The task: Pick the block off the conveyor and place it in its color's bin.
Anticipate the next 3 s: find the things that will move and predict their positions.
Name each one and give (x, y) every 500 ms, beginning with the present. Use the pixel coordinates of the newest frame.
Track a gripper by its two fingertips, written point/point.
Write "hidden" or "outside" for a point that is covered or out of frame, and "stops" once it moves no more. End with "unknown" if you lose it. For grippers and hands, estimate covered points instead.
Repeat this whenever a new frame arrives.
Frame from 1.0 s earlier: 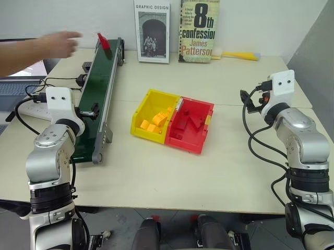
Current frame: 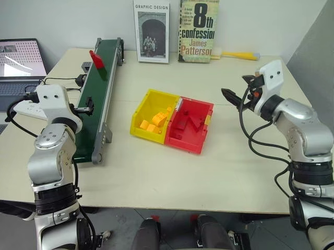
red block: (97, 60) (93, 71) (89, 85) (86, 97) (83, 107) (149, 109) (190, 115)
left gripper: (61, 97)/(90, 98) (66, 99)/(94, 101) (69, 102)/(97, 102) (74, 104)/(94, 102) (78, 105)/(89, 103) (148, 105)/(159, 111) (198, 109)/(204, 122)
right gripper: (221, 89)/(242, 77) (200, 101)/(210, 80) (198, 105)/(207, 83) (198, 104)/(207, 82) (198, 103)/(207, 82) (218, 126)/(229, 102) (228, 141)/(241, 116)

